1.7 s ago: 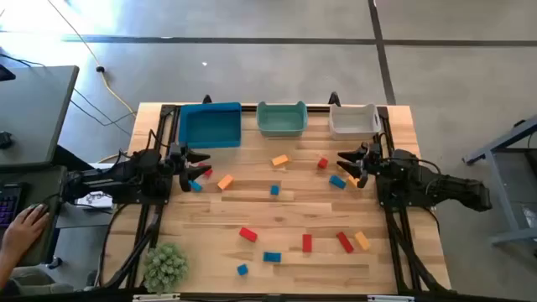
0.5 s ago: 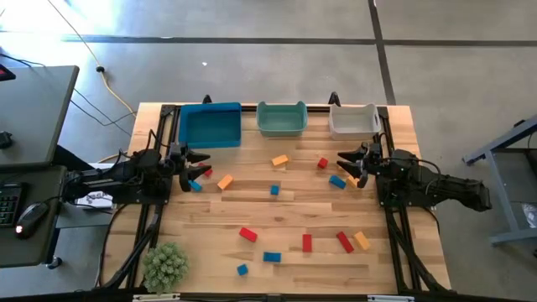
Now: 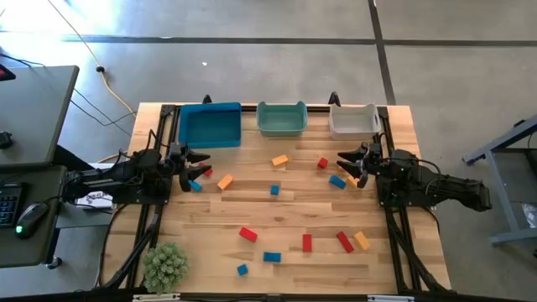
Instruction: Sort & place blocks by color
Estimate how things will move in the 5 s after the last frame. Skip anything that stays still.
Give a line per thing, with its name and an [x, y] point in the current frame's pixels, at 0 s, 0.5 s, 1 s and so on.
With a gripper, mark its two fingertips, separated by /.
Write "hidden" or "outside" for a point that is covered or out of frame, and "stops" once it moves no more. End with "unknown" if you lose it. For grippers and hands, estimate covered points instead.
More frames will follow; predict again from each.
robot's right gripper: [336, 161]/[337, 154] [336, 161]/[337, 154] [336, 161]/[337, 154] [336, 161]/[337, 154] [336, 161]/[337, 154] [336, 161]/[337, 154] [338, 158]/[338, 152] [355, 135]/[356, 130] [360, 126]/[364, 121] [354, 146]/[360, 143] [348, 162]/[355, 157]

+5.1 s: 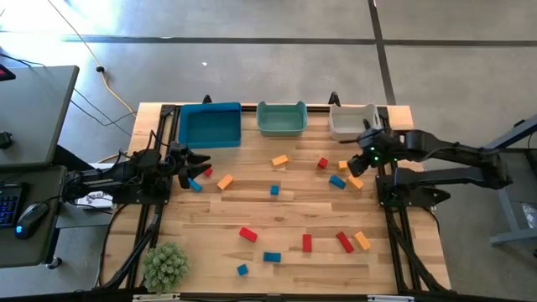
orange rectangular block: [355, 181] [355, 181] [355, 181] [355, 181] [355, 181] [356, 182] [356, 180] [347, 169] hidden hidden [349, 118]
robot's left gripper: [211, 159]/[212, 166] [211, 158]/[212, 165] [211, 158]/[212, 165] [211, 158]/[212, 165] [211, 158]/[212, 165] [211, 158]/[212, 165] [211, 158]/[212, 165] [211, 158]/[212, 165] [211, 158]/[212, 165] [207, 147]/[210, 153] [205, 144]/[209, 150]
robot's right gripper: [349, 164]/[356, 160] [351, 175]/[358, 170] [352, 179]/[359, 172] [353, 182]/[360, 175] [353, 185]/[359, 178] [353, 186]/[358, 180] [358, 187]/[362, 183] [340, 165]/[345, 162] [338, 121]/[343, 118] [346, 100]/[351, 97] [345, 117]/[349, 114]

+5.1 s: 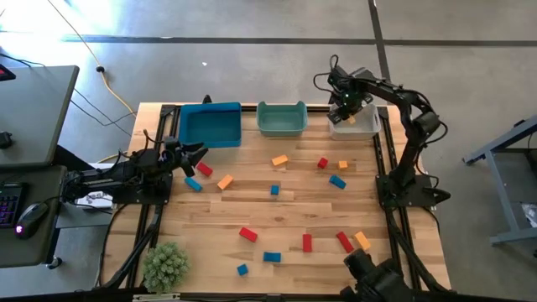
robot's left gripper: [205, 144]/[208, 149] [205, 144]/[208, 149] [205, 144]/[208, 149] [204, 139]/[209, 148] [211, 150]/[214, 161] [213, 154]/[220, 161] [215, 154]/[224, 157] [232, 162]/[237, 169] [238, 160]/[240, 171] [244, 177]/[242, 190] [253, 203]/[248, 217]
robot's right gripper: [345, 119]/[349, 117] [346, 123]/[350, 120] [344, 123]/[353, 118] [339, 108]/[348, 103] [325, 97]/[334, 91] [318, 102]/[326, 95] [317, 104]/[324, 96] [314, 101]/[321, 93] [308, 106]/[315, 99] [304, 109]/[312, 103] [301, 112]/[310, 106]

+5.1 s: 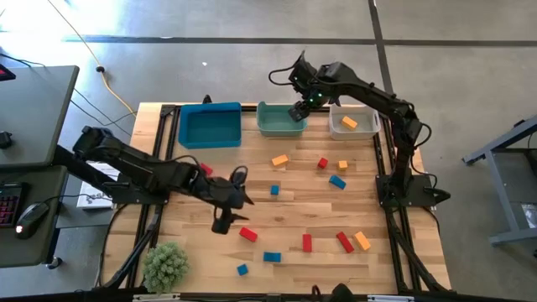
red rectangular block: [248, 234] [249, 235] [249, 235] [249, 236] [254, 222] [253, 187] [238, 140] [223, 124] hidden hidden [219, 138]
robot's left gripper: [253, 207]/[249, 221] [251, 224]/[245, 239] [250, 226]/[245, 240] [249, 227]/[245, 238] [251, 221]/[249, 227] [253, 185]/[253, 190] [233, 132]/[236, 137] [215, 126]/[219, 129] [215, 135]/[219, 138] [216, 136]/[221, 139] [216, 137]/[224, 141]
robot's right gripper: [301, 113]/[309, 107] [297, 118]/[305, 111] [296, 119]/[304, 112] [296, 119]/[304, 112] [296, 118]/[304, 112] [296, 118]/[304, 112] [295, 118]/[304, 112] [295, 115]/[304, 109] [294, 116]/[302, 109] [295, 120]/[302, 112] [296, 127]/[302, 119]

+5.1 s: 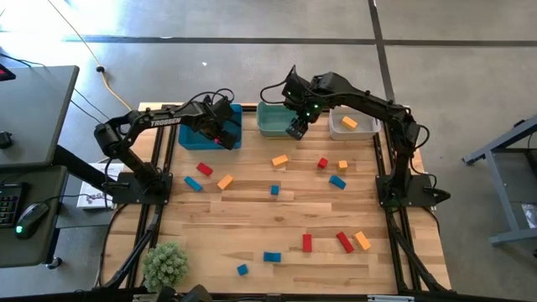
blue rectangular block: [337, 181] [337, 181] [337, 181] [337, 181] [337, 181] [337, 181] [337, 181] [337, 181] [337, 182] [326, 181] [307, 163]
robot's left gripper: [216, 136]/[224, 141] [216, 128]/[223, 134] [216, 124]/[223, 131] stops
robot's right gripper: [297, 130]/[303, 122] [300, 150]/[307, 141] [314, 176]/[319, 166] [336, 181]/[340, 170] [338, 186]/[343, 176] [336, 181]/[342, 173] [333, 181]/[339, 173] [332, 184]/[338, 176] [334, 184]/[337, 180] [323, 184]/[327, 181] [298, 161]/[302, 158]

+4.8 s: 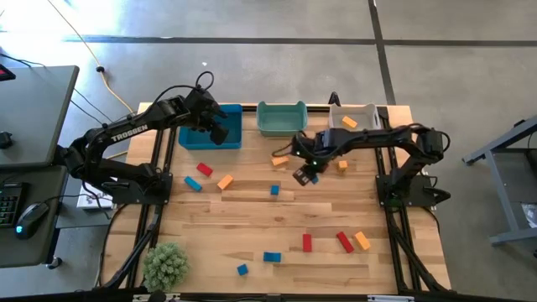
blue rectangular block: [311, 176] [301, 145] [290, 113] [286, 120] [285, 122] [285, 122] hidden hidden hidden hidden hidden
robot's left gripper: [217, 123]/[224, 129] [217, 123]/[224, 129] [217, 123]/[224, 129] [217, 123]/[224, 129] [217, 123]/[225, 129] [217, 123]/[224, 129] [216, 123]/[224, 129] [223, 134]/[229, 140] [224, 157]/[229, 165] [224, 168]/[231, 176] [223, 176]/[230, 183]
robot's right gripper: [307, 175]/[310, 171] [287, 133]/[290, 130] [283, 106]/[286, 103] [283, 122]/[286, 119] [284, 123]/[287, 119] [283, 124]/[288, 119] [282, 118]/[288, 112] [278, 128]/[284, 122] [278, 136]/[284, 129] [283, 140]/[288, 132] [283, 140]/[288, 132]

